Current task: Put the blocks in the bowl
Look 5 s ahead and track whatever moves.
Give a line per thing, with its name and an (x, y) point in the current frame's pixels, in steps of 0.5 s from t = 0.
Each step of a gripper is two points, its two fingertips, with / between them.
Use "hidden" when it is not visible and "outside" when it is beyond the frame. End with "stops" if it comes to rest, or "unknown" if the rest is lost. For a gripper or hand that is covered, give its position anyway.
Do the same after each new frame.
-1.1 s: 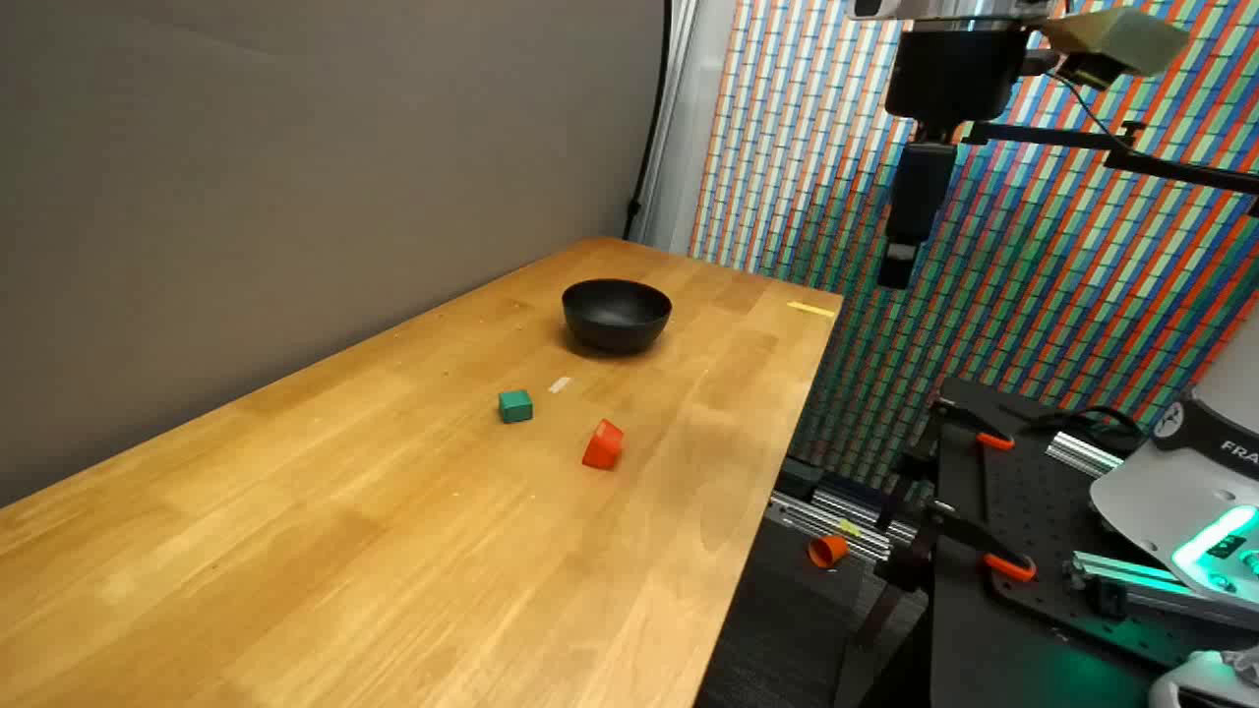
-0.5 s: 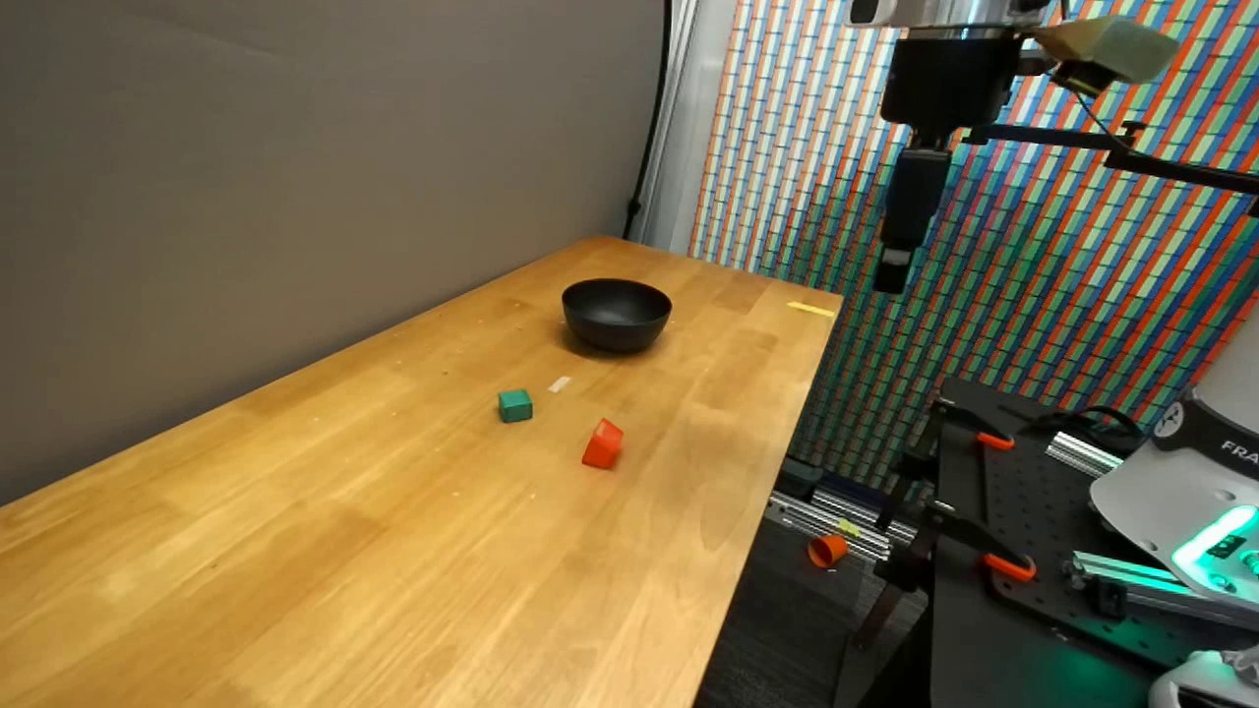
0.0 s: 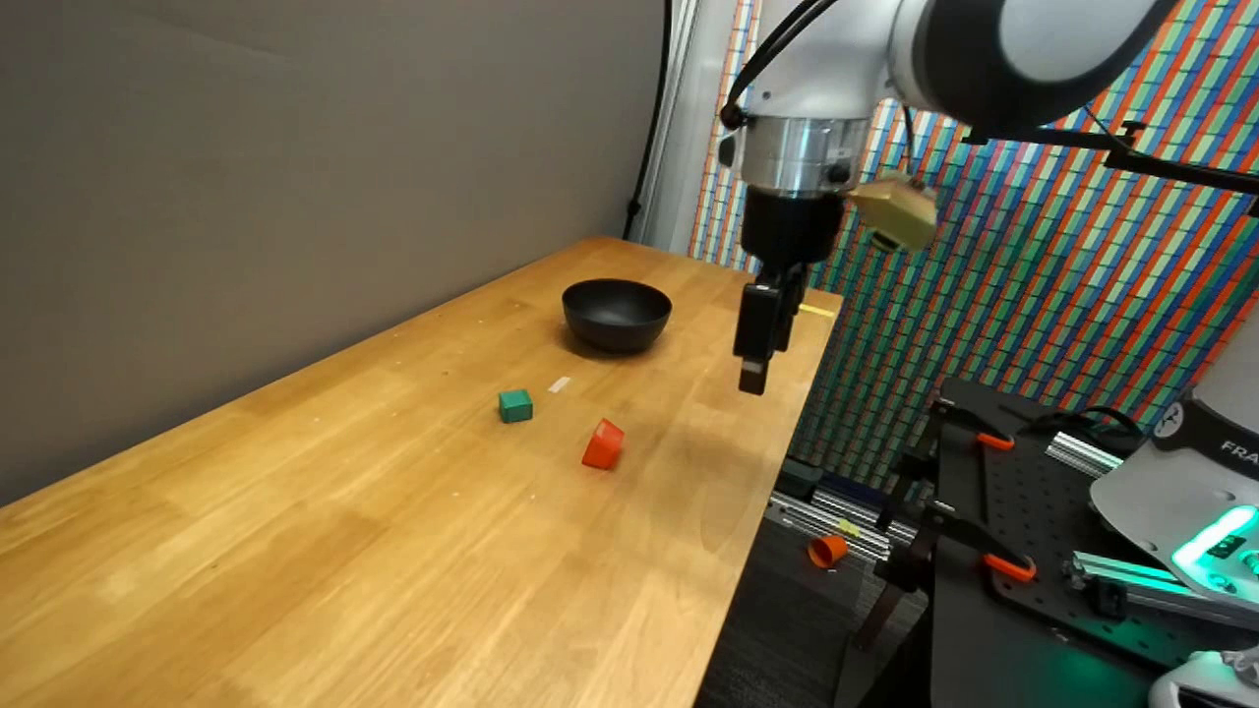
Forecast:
red block: (604, 444) (604, 444) (604, 444) (605, 422) (608, 384) (621, 290) (616, 300) (613, 313) stops
gripper: (772, 349)/(751, 389) (680, 399)/(654, 441) (638, 431)/(612, 474) (615, 442)/(600, 470) (613, 386)/(599, 408) (626, 283)/(606, 301) (638, 278)/(610, 298) (612, 331)/(562, 363) (574, 383)/(526, 424) (545, 392)/(510, 437) (527, 389)/(503, 424)

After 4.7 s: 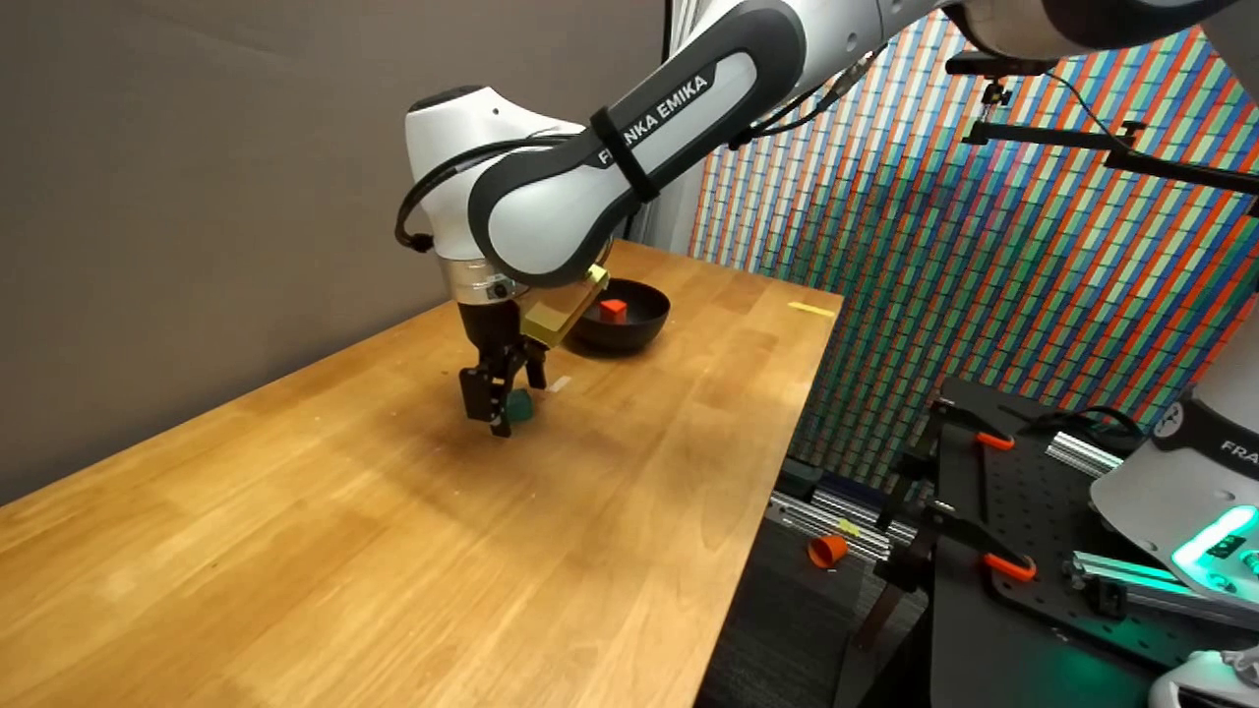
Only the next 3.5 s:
green cube: (515, 405) (521, 400) (531, 330) (586, 275) hidden hidden hidden hidden
gripper: (536, 387)/(504, 432) (526, 389)/(510, 414) (536, 315)/(515, 339) (605, 264)/(579, 281) (646, 265)/(601, 293) (677, 300)/(633, 334) (778, 299)/(743, 328) unknown

